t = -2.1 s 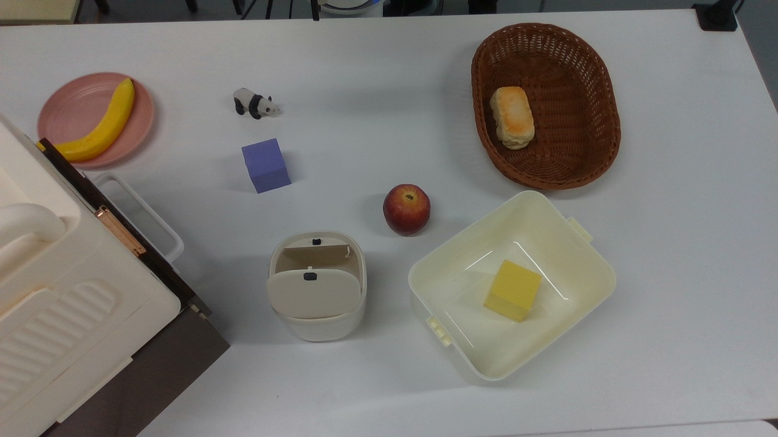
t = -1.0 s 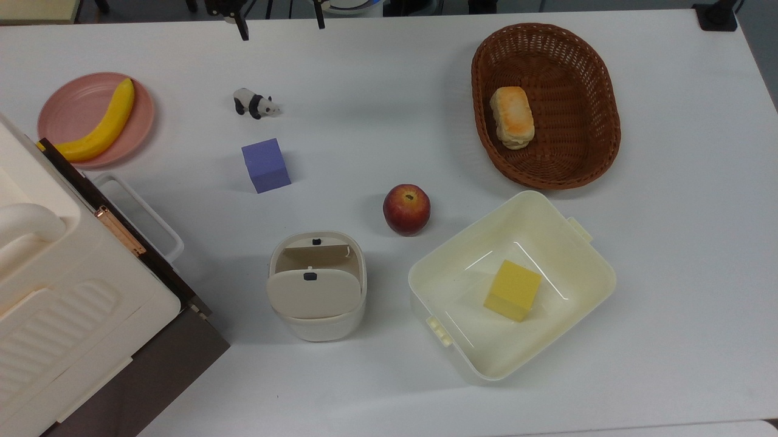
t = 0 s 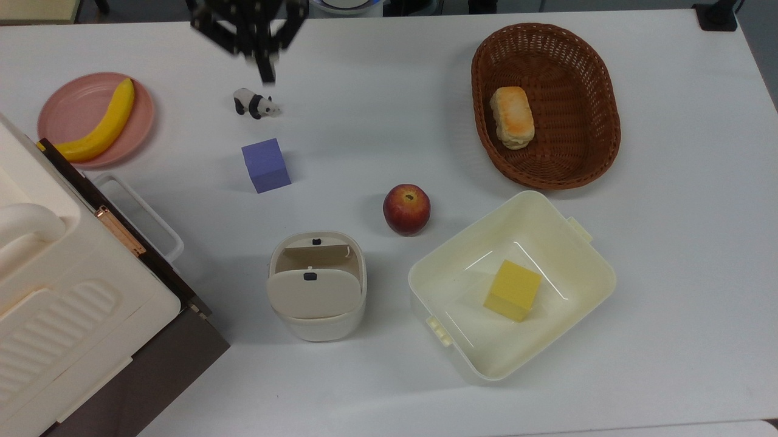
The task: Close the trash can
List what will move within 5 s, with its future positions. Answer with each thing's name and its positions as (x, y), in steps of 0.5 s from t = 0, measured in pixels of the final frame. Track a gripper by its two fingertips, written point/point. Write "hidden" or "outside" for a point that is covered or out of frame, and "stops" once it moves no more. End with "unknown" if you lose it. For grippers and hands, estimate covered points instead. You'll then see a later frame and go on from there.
white trash can lid: (315, 294) (315, 294) (315, 294) (315, 294) (315, 294) (315, 293) (314, 292) (314, 289) (314, 286) (314, 280) (314, 276)
gripper: (269, 83)/(270, 83) (244, 206)/(245, 206) (221, 232)/(222, 232) (281, 269)/(282, 269) (275, 270)/(276, 270) (284, 283)/(285, 283) (296, 288)/(297, 288) (298, 289)/(298, 289) (310, 279)/(311, 279) (307, 268)/(307, 268) (315, 258)/(315, 258)

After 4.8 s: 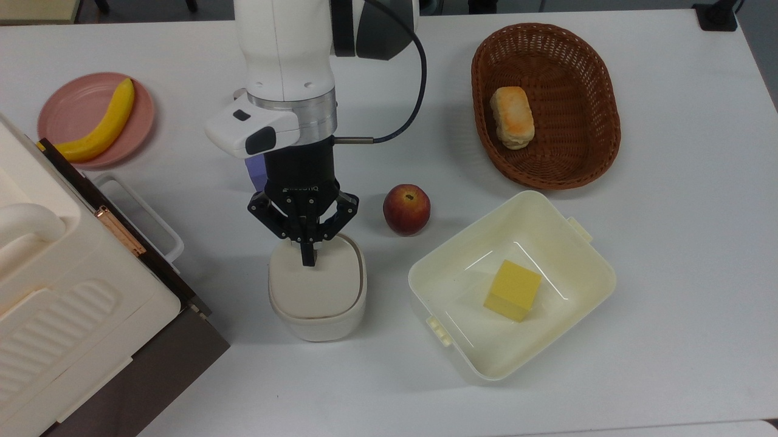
gripper: (310, 263)/(311, 263) (316, 252)/(317, 252) (317, 246)/(318, 247) (320, 245)/(321, 245) (324, 249)/(324, 249) (326, 252)/(326, 252) (309, 226)/(319, 226) (274, 87)/(331, 90) (250, 16)/(317, 20) (246, 24)/(314, 28) (254, 32)/(322, 34)

